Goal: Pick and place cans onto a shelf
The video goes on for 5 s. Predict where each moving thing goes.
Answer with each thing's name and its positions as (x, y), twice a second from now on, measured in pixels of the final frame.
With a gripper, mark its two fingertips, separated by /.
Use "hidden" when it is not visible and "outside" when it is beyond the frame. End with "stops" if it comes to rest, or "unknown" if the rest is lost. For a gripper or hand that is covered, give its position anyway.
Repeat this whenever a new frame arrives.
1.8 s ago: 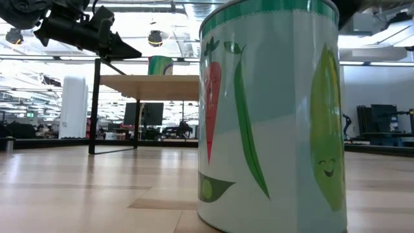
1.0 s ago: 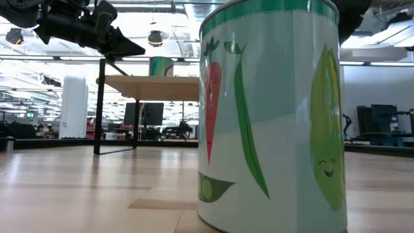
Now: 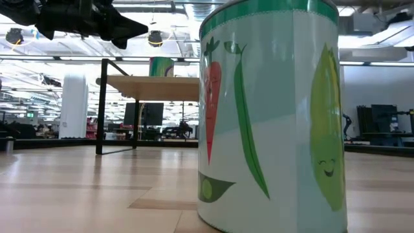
teal tuna can: hidden hidden hidden hidden hidden (375, 63) (229, 51) (193, 60) (189, 66) (189, 67) (190, 71)
robot's left gripper: (148, 29)/(148, 29) (147, 27)/(147, 27) (147, 29)/(147, 29) (147, 30)/(147, 30) (146, 38)/(146, 38) (137, 27)/(137, 27) (129, 22)/(129, 22) (128, 27)/(128, 27) stops
robot's right gripper: outside outside outside outside outside (401, 48)/(400, 48) (211, 27)/(211, 27) (195, 57)/(194, 58) (193, 60)/(193, 60) stops

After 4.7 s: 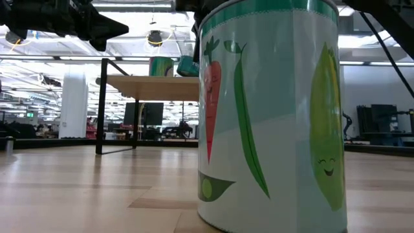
mixed vegetables can: (272, 118) (272, 118) (272, 118) (272, 118) (272, 118) (272, 118) (272, 118) (272, 118) (272, 118) (265, 119) (242, 40)
robot's left gripper: (128, 29)/(128, 29) (128, 29)/(128, 29) (128, 29)/(128, 29) (126, 28)/(126, 28) (124, 14)/(124, 14) outside outside outside outside (258, 48)/(243, 42) outside
robot's right gripper: (195, 64)/(195, 64) (193, 73)/(192, 74) (192, 57)/(191, 59) outside (263, 10)/(263, 10) (302, 22)/(302, 22) (301, 44)/(301, 44) (300, 63)/(300, 64) (292, 65)/(292, 65) stops

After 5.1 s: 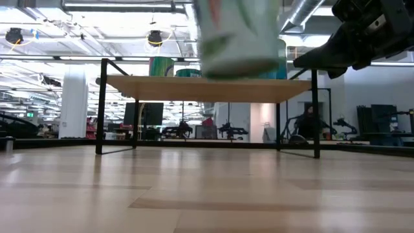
mixed vegetables can: (237, 23) (168, 37) (153, 49) (157, 60) (157, 62) stops
robot's left gripper: outside (165, 1)/(165, 0) (159, 45)/(159, 45) (165, 51)/(165, 50) (165, 52)/(166, 52) (165, 53)/(165, 53) (164, 54)/(166, 53) (161, 44)/(164, 42) (150, 12)/(151, 9) (128, 10)/(122, 3) (121, 29)/(121, 29)
robot's right gripper: (295, 64)/(295, 64) (302, 59)/(301, 60) (301, 60)/(301, 60) (302, 60)/(301, 60) (302, 60)/(301, 60) (302, 60)/(301, 61) (302, 60)/(301, 60) (305, 58)/(305, 58) (306, 56)/(305, 57) (340, 11)/(339, 12) (348, 46)/(347, 46)

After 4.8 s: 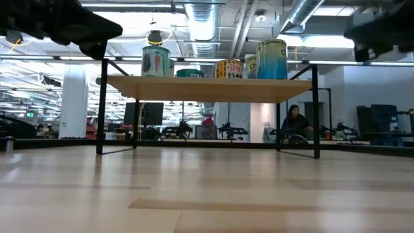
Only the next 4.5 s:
robot's left gripper: (122, 30)/(122, 29) (124, 32)/(124, 32) (110, 47)/(109, 47) (104, 50)/(104, 50) stops
robot's right gripper: (349, 31)/(348, 32) (350, 48)/(349, 49) (341, 51)/(340, 52) (329, 62)/(329, 62) (326, 61)/(325, 62) stops

